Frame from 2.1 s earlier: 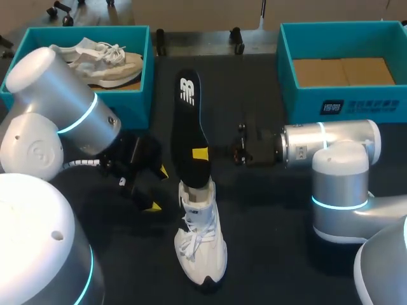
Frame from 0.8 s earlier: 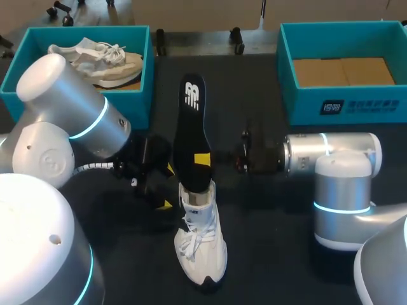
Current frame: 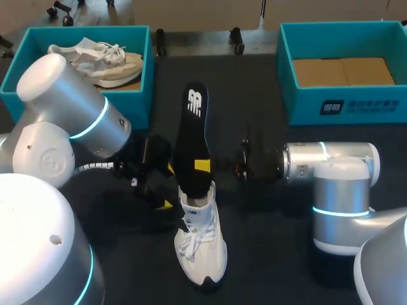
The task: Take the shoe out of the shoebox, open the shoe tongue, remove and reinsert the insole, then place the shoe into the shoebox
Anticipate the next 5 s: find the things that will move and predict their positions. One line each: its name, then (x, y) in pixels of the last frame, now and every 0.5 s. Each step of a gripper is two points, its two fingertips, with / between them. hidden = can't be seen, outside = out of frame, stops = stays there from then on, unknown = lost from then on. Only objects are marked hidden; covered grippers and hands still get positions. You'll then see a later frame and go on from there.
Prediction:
black insole: (193, 143) (194, 148) (194, 156) (194, 159) (195, 163) (195, 163) (195, 161) (195, 160) (195, 161) (196, 165) (196, 172)
robot's right gripper: (195, 165)/(195, 164) (196, 170)/(196, 169) (196, 177)/(196, 177) (195, 183)/(195, 183) (196, 186)/(196, 186) (196, 185)/(197, 183) (191, 180)/(192, 177) (189, 168)/(189, 166) (186, 161)/(186, 161) (187, 167)/(187, 167) (188, 179)/(188, 178)

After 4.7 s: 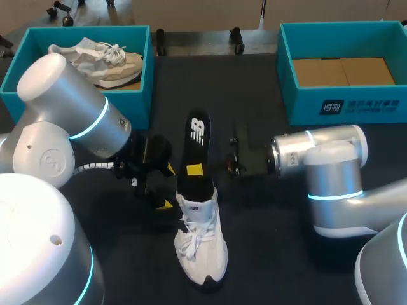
black insole: (196, 168) (197, 174) (198, 178) (198, 177) (198, 177) (199, 179) (200, 184) (198, 190) stops
robot's right gripper: (187, 172)/(187, 171) (188, 181)/(188, 181) (187, 185)/(188, 184) (184, 178)/(185, 177) (185, 174)/(186, 171) (191, 167)/(191, 166) (190, 175)/(190, 175) (188, 184)/(188, 184) (186, 182)/(187, 181) (187, 171)/(188, 169) (192, 167)/(192, 167)

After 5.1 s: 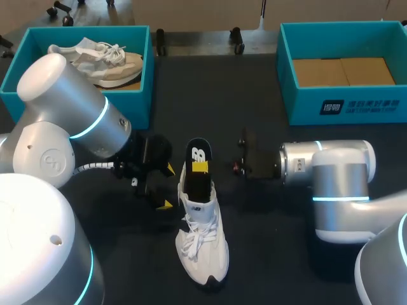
black insole: (199, 191) (200, 200) (199, 205) (199, 205) (199, 205) (200, 210) (201, 214) stops
robot's right gripper: (192, 168)/(192, 167) (192, 179)/(192, 179) (188, 185)/(188, 185) (187, 180)/(189, 179) (187, 172)/(188, 171) (193, 176)/(193, 176) (191, 184)/(191, 184) (187, 180)/(190, 180) (190, 176)/(191, 176) (190, 183)/(190, 183) (187, 178)/(190, 177)

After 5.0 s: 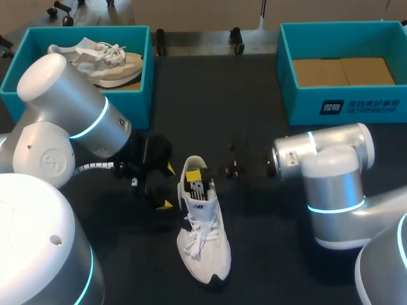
robot's left gripper: (171, 177)/(169, 205) (171, 177)/(169, 205) (166, 174)/(164, 202) (149, 163)/(145, 190) (130, 149)/(127, 177) (114, 137)/(111, 164) (100, 129)/(94, 155) (85, 112)/(75, 136) (74, 92)/(58, 114) (75, 91)/(59, 111) (73, 84)/(53, 105)
robot's right gripper: (187, 178)/(190, 177) (187, 174)/(190, 173) (192, 169)/(196, 168) (206, 164)/(209, 163) (226, 150)/(229, 152) (238, 134)/(243, 138) (238, 120)/(246, 125) (227, 113)/(237, 117) (215, 116)/(215, 116) (197, 117)/(197, 117) (199, 122)/(199, 122)

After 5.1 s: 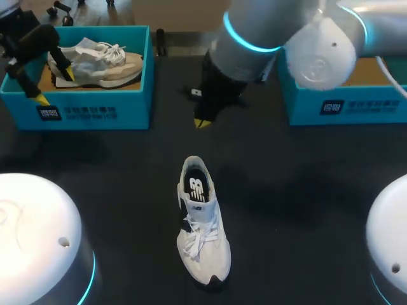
robot's left gripper: (69, 82)/(47, 104) (61, 75)/(34, 95) stops
robot's right gripper: (198, 125)/(198, 125) (191, 140)/(191, 140) (191, 146)/(191, 146) (193, 164)/(193, 164) (199, 181)/(199, 181) (205, 193)/(205, 193) (204, 196)/(204, 196) (204, 201)/(204, 201) (205, 194)/(205, 194) (202, 199)/(202, 199) (189, 193)/(189, 193)

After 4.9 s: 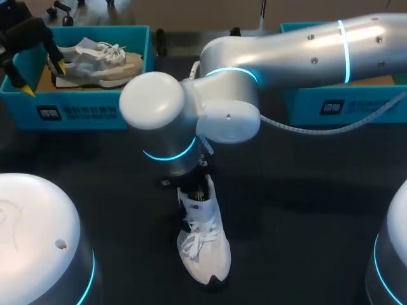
robot's right gripper: (192, 193)/(192, 193) (190, 201)/(190, 201) (192, 197)/(192, 197) (193, 198)/(200, 197) (188, 204)/(209, 199) (181, 207)/(216, 199) (180, 210)/(217, 202) (178, 218)/(216, 211) (175, 237)/(215, 226) (187, 230)/(201, 225) (192, 213)/(203, 209)

